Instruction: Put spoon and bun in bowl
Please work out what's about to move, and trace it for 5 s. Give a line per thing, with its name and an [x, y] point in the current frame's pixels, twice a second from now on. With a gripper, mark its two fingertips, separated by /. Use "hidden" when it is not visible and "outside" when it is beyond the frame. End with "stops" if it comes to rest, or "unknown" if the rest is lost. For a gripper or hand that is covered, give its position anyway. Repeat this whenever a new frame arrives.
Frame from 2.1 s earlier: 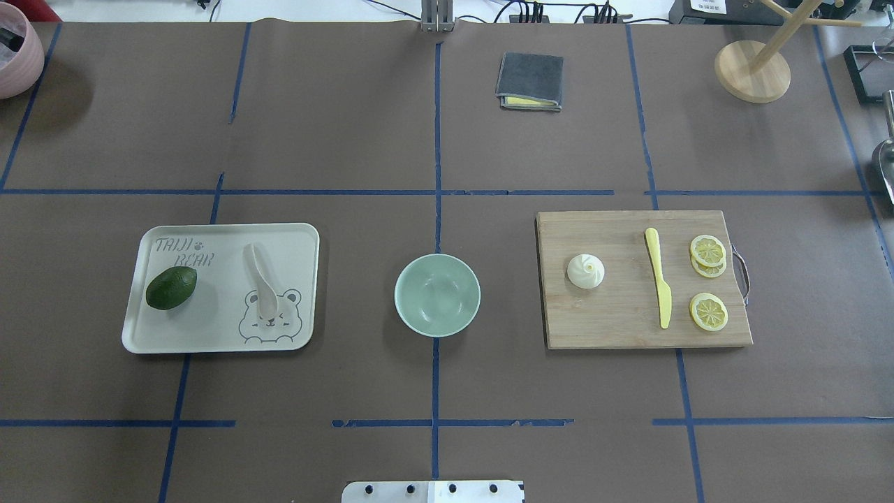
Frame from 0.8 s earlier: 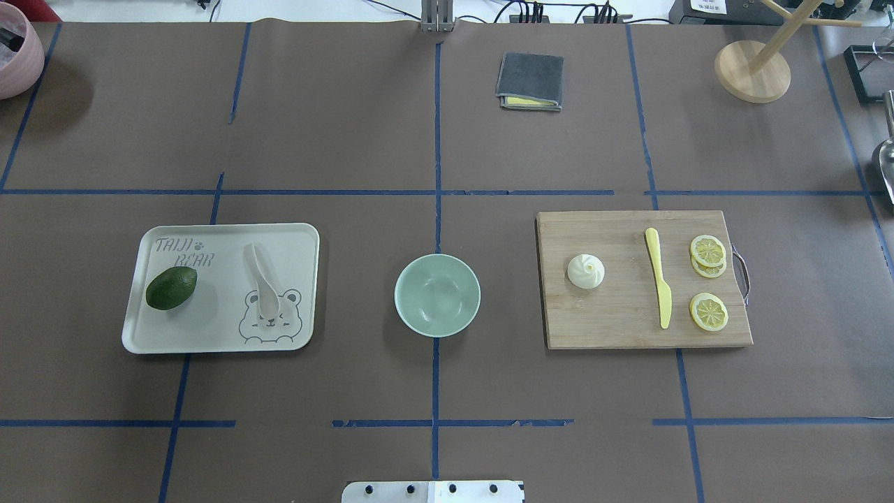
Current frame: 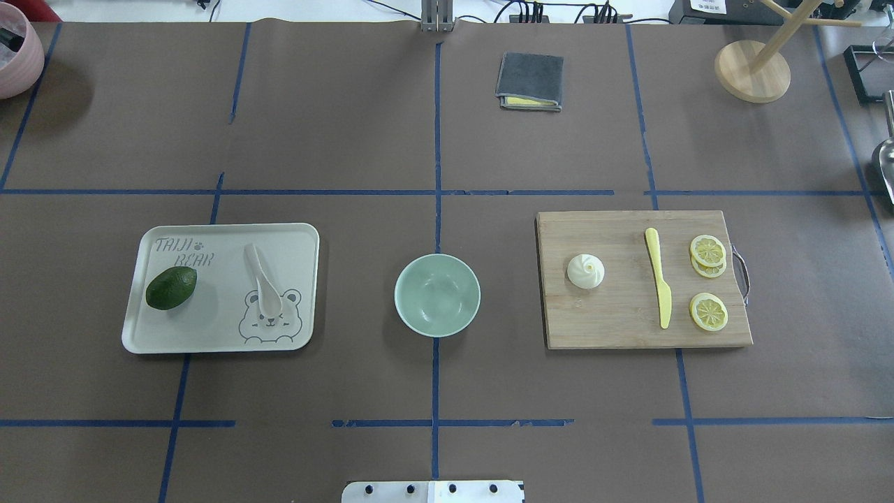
white soup spoon: [263, 285] [263, 285] [263, 285] [263, 285] [263, 285] [263, 285] [262, 285] [274, 281] [303, 270] [378, 265] [420, 274]
robot's left gripper: outside [58, 167]/[102, 190] [135, 223]/[184, 225] [234, 247]/[262, 239] [247, 262]/[275, 253] [244, 269]/[272, 260] [248, 271]/[270, 265] [255, 266]/[264, 263] [282, 254]/[291, 251] [361, 246]/[370, 241] [409, 260]/[417, 255]

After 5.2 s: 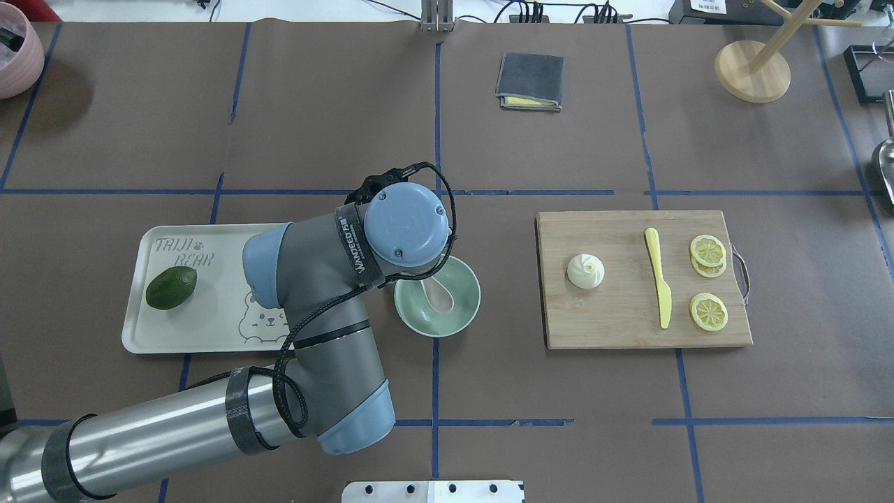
white steamed bun: [585, 271] [585, 271] [585, 271] [585, 271] [585, 271] [585, 271] [585, 271] [585, 271] [583, 270] [581, 270] [490, 264]
robot's left gripper: [411, 264]/[420, 259] [375, 275]/[421, 260] [284, 203]/[342, 212] [77, 104]/[133, 130] outside outside stops
robot's right gripper: outside outside outside [829, 135]/[879, 128] [686, 148]/[740, 143] [603, 206]/[658, 196] [575, 256]/[628, 241] [569, 277]/[618, 261] [571, 281]/[608, 268] [576, 275]/[584, 273] [487, 267]/[493, 266]

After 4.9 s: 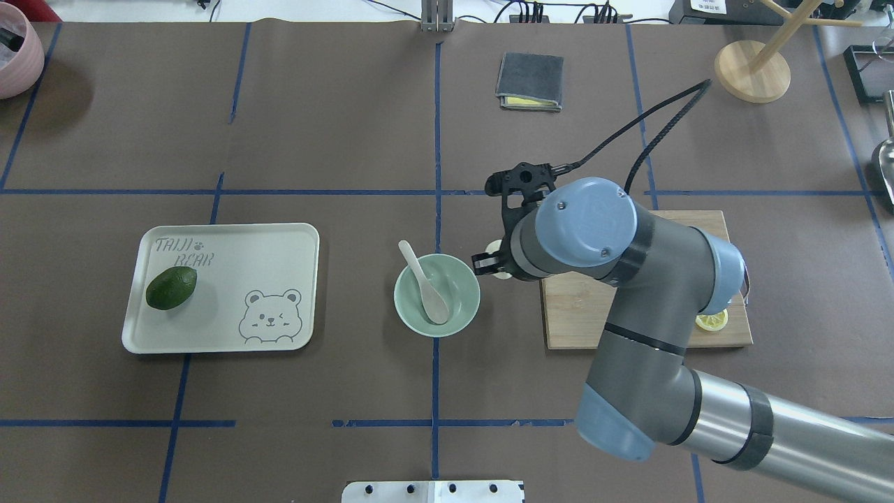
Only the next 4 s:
white steamed bun: [501, 260] [453, 282] [448, 288] stops
robot's right gripper: [505, 266]/[510, 265] [444, 293]/[451, 292] [458, 261]/[511, 254] [621, 145]/[677, 128] [840, 148]/[891, 124] outside outside outside outside

